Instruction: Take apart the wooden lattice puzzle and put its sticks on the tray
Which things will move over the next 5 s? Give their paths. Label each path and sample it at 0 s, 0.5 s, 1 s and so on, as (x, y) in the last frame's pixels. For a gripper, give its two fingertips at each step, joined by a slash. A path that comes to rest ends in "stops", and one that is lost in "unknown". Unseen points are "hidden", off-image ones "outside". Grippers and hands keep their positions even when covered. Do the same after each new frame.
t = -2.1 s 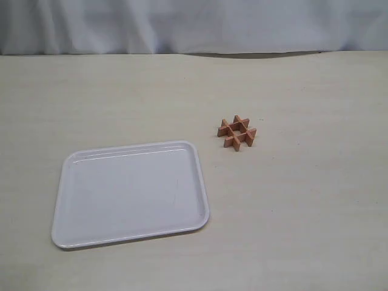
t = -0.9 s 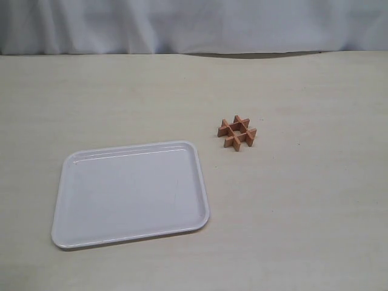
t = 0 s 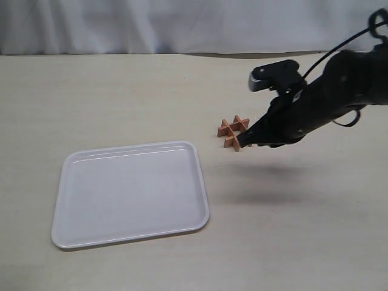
notched wooden stick: (244, 130) (244, 130) (245, 130) (246, 129) (223, 97) (162, 136) (102, 213) stops
robot's right gripper: (259, 140)/(263, 139) (236, 142)/(254, 135) (245, 145)/(263, 140) (250, 145)/(253, 144) (250, 104)/(253, 103) (122, 177)/(125, 174) (77, 217)/(102, 192) (169, 102)/(198, 86) (231, 144)/(257, 134) (221, 149)/(246, 142) (226, 146)/(238, 142)

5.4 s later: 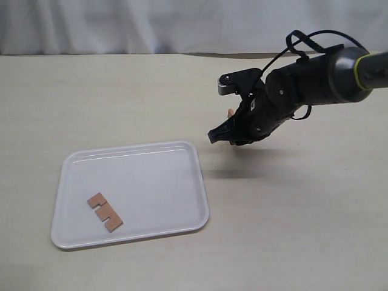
notched wooden stick: (236, 125) (235, 129) (234, 132) (234, 135) (233, 137) (233, 137) (235, 135) (218, 119) (148, 149) (110, 190) (111, 197)
robot's right gripper: (230, 140)/(243, 137) (232, 137)/(245, 133) (233, 146)/(245, 142) (235, 155)/(245, 152) (225, 122)/(244, 117) (228, 139)/(246, 134) (229, 152)/(245, 148) (237, 133)/(241, 132) (131, 190)/(134, 187) (111, 208)/(131, 190) (148, 117)/(187, 92)

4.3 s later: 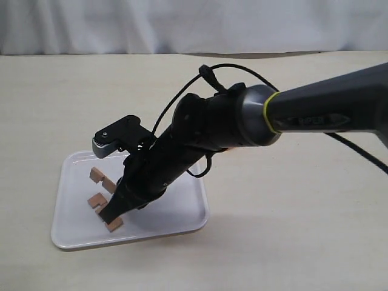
notched wooden stick: (109, 186) (111, 197) stops
notched wooden stick: (241, 140) (241, 140) (241, 140) (241, 140) (241, 140) hidden hidden (122, 183) stops
robot's right gripper: (118, 207)/(122, 203) (101, 165)/(137, 133) (218, 129)/(256, 113) (219, 144)/(261, 127) (224, 147)/(255, 135) (178, 114)/(212, 97) (94, 191)/(125, 158) (113, 124)/(159, 93) (205, 122)/(246, 112) (201, 127)/(240, 116) (205, 129)/(244, 118)

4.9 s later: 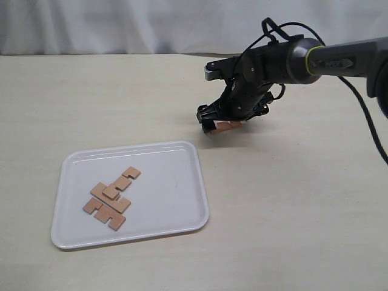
notched wooden stick: (226, 126) (222, 105) (218, 85) (169, 155) (167, 196) (167, 199) stops
robot's right gripper: (205, 129)/(244, 118) (210, 128)/(239, 120) (194, 87)/(227, 76) (149, 175)/(178, 150) (135, 184)/(178, 154) (219, 168)/(222, 166) (359, 124)/(361, 123) outside outside outside outside

